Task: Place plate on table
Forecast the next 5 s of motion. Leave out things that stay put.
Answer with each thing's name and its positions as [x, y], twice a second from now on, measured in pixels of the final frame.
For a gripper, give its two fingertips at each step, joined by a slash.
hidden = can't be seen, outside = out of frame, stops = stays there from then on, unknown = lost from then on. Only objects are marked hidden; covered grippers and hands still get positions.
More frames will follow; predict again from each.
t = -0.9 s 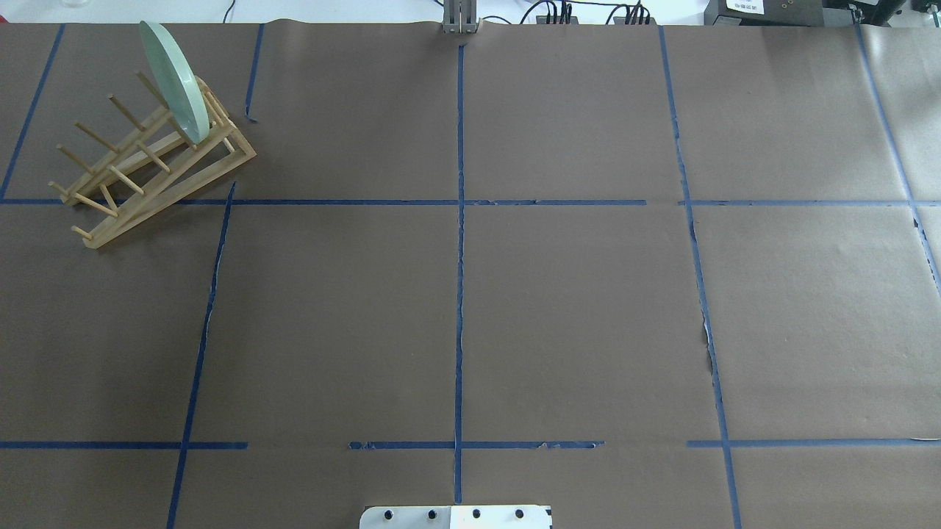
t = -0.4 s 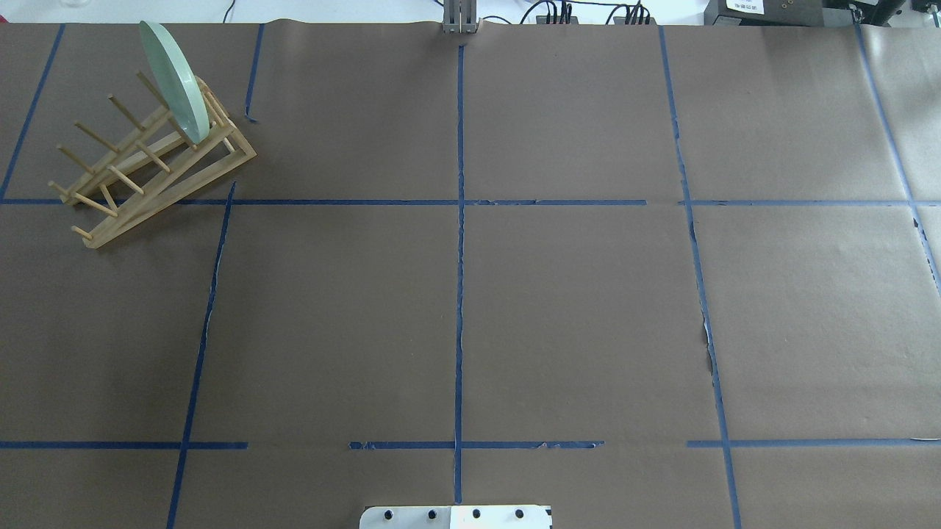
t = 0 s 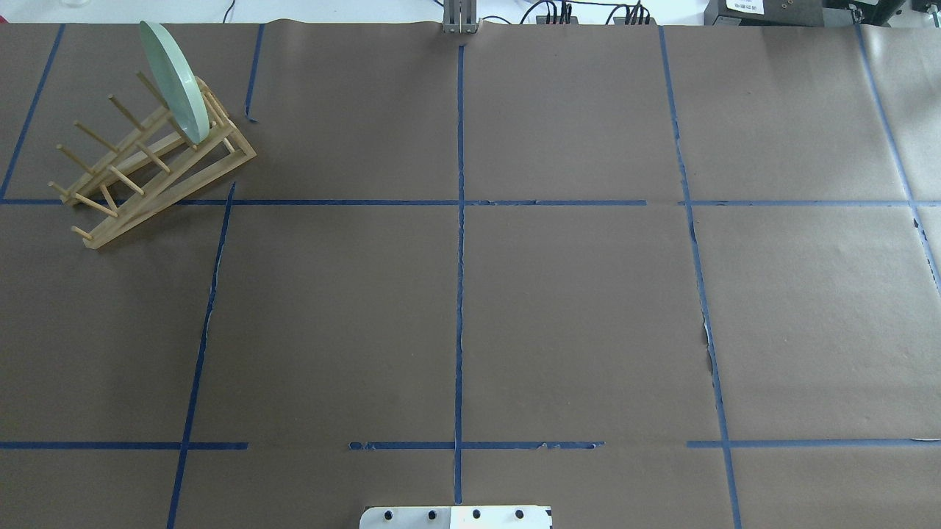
pale green plate: [175, 82] [175, 82] [175, 82] [175, 82] [175, 82] [208, 75] [244, 67] [279, 88] [312, 216] [324, 297] [321, 310]
black robot gripper: outside outside [85, 13]/[59, 68] [169, 11]/[154, 61] [175, 28]/[159, 41] [202, 19]/[187, 28] [230, 8]/[217, 15] [268, 31]/[257, 36] [338, 172]/[329, 178] [367, 256]/[359, 264] [372, 241]/[358, 254]

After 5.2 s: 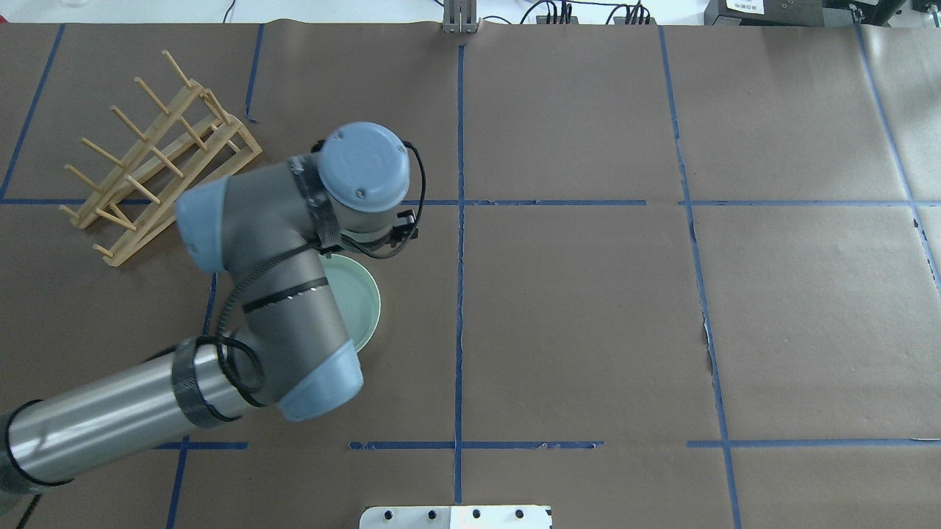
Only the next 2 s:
black robot gripper: [373, 231]/[357, 245] [263, 162]/[256, 178] [121, 148]/[115, 160] outside outside

